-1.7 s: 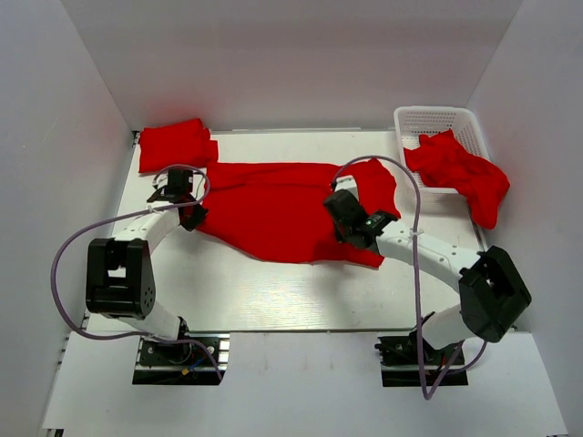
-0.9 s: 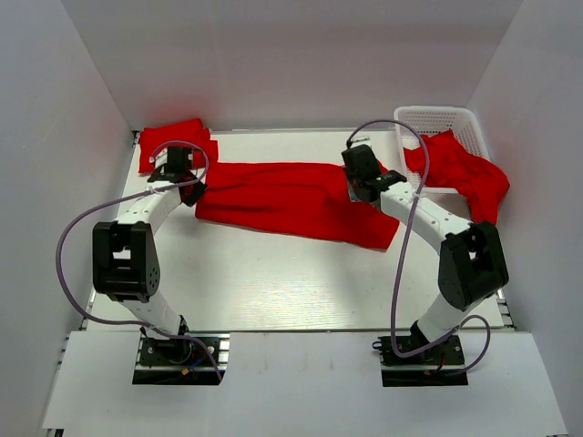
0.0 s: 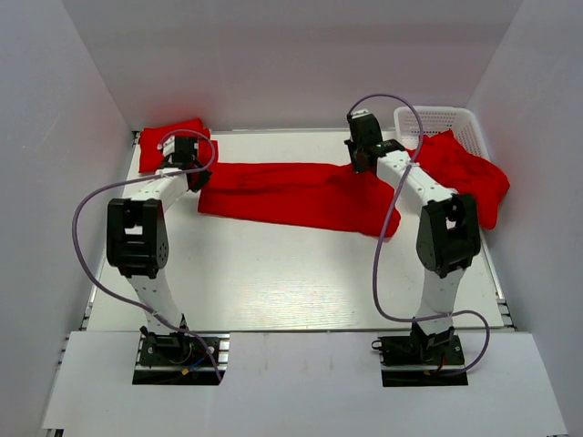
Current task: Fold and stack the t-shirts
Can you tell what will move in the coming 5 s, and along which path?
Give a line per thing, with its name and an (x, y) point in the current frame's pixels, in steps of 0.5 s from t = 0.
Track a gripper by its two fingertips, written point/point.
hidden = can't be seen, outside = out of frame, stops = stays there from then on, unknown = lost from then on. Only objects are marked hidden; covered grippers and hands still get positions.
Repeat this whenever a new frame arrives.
red t-shirt: (302, 196) (302, 195) (302, 195) (302, 195) (302, 195) (291, 201) (282, 217) (281, 224) (281, 223) (298, 205) (314, 198)
robot's left gripper: (204, 182)/(204, 182) (195, 190)/(215, 173) (194, 190)/(215, 173) (193, 181)/(215, 167) (216, 179)/(239, 170) (220, 226)/(244, 218) (256, 292)/(278, 290) (242, 234)/(270, 234) (213, 193)/(242, 184) (189, 164)/(217, 152) (207, 189)/(234, 182)
robot's right gripper: (364, 165)/(364, 165) (355, 161)/(355, 161) (345, 163)/(354, 160) (340, 162)/(364, 155) (341, 199)/(367, 197) (333, 184)/(357, 185) (296, 163)/(313, 158) (293, 159)/(314, 153) (290, 209)/(313, 205) (308, 184)/(330, 183) (326, 175)/(348, 169)

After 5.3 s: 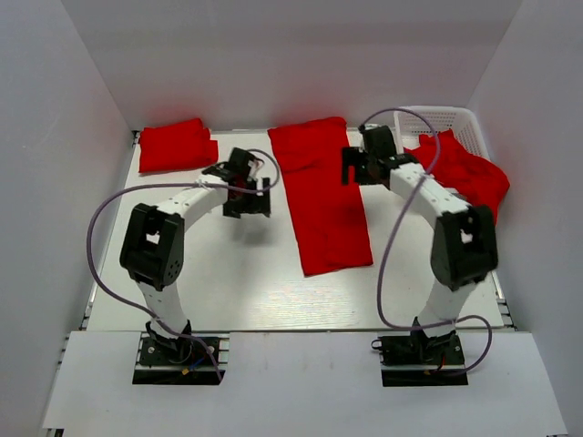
red t-shirt: (322, 195) (322, 195) (322, 195) (322, 195) (323, 202) (322, 191) (322, 181) (320, 175) stops
robot's left gripper: (241, 217)/(268, 216) (285, 256)/(311, 263) (297, 263)/(315, 269) (305, 269)/(305, 269) (296, 278)/(296, 278) (306, 252)/(306, 252) (294, 214)/(294, 214) (291, 187)/(291, 187) (286, 182)/(286, 182) (270, 172)/(296, 171) (246, 203)/(273, 203)
robot's right gripper: (342, 180)/(369, 179) (356, 249)/(381, 252) (359, 254)/(374, 256) (376, 253)/(376, 253) (377, 262)/(377, 262) (370, 240)/(370, 240) (367, 204)/(367, 204) (362, 180)/(362, 180) (356, 174)/(356, 174) (343, 169)/(367, 173) (331, 188)/(355, 187)

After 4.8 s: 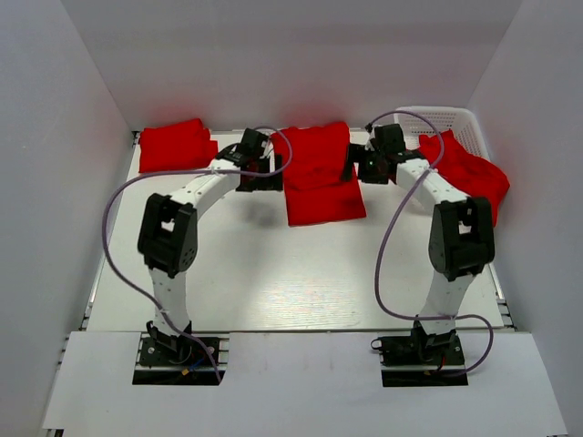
red t-shirt: (319, 173) (319, 173) (319, 173) (319, 173) (319, 173) (318, 173) (317, 173) (316, 190) (316, 191) (315, 182) (314, 176)
robot's left gripper: (253, 190)/(280, 190) (239, 224)/(266, 223) (238, 227)/(265, 225) (243, 225)/(270, 224) (272, 211)/(298, 214) (273, 213)/(296, 216) (282, 216)/(291, 217) (284, 231)/(284, 231) (288, 233)/(288, 233) (291, 176)/(291, 176) (277, 159)/(277, 159)
robot's right gripper: (340, 179)/(364, 181) (316, 196)/(337, 193) (304, 179)/(324, 177) (303, 159)/(323, 160) (356, 190)/(382, 195) (359, 213)/(383, 217) (358, 214)/(358, 215) (359, 232)/(359, 232) (364, 233)/(364, 233) (361, 184)/(361, 184) (354, 147)/(354, 147)

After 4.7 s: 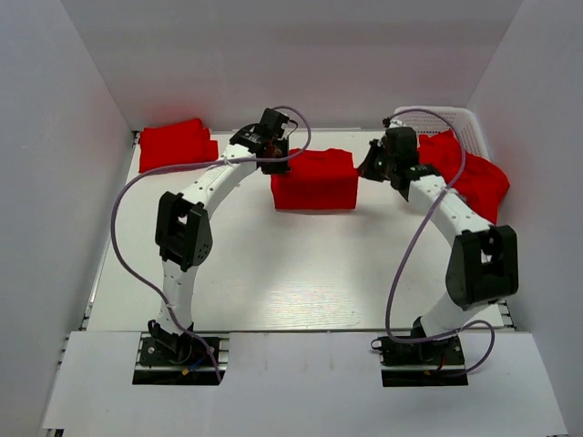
red t-shirt: (315, 179) (313, 174) (311, 168) (310, 164) (309, 162) (309, 162) (309, 164) (298, 164) (265, 149) (235, 140) (209, 132)
robot's left gripper: (283, 173)/(283, 173) (278, 154)/(278, 154) (283, 150)/(283, 150) (271, 143)/(292, 143) (259, 141)/(282, 141) (266, 161)/(287, 163) (286, 166)/(288, 166) (281, 159)/(282, 159) (246, 132)/(247, 133) (207, 123)/(209, 124) (195, 112)/(196, 112)
robot's right gripper: (360, 169)/(360, 169) (354, 146)/(354, 146) (354, 142)/(354, 142) (348, 136)/(352, 137) (343, 135)/(364, 137) (344, 156)/(365, 158) (345, 161)/(367, 161) (351, 178)/(374, 179) (355, 179)/(378, 180) stops

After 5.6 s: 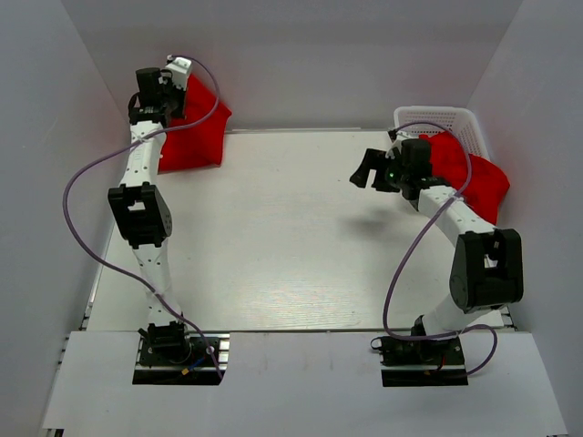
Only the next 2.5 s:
red t-shirt: (194, 121) (184, 121) (181, 133) (179, 139) stops
robot's left gripper: (181, 103)/(183, 104) (164, 106)/(166, 106) (139, 119)/(166, 121) (152, 134)/(179, 133) (224, 180)/(251, 181) (245, 208)/(274, 212)
robot's right gripper: (351, 178)/(374, 181) (344, 174)/(366, 177) (337, 172)/(359, 174) (340, 179)/(363, 181) (342, 210)/(365, 210) (339, 226)/(363, 225)

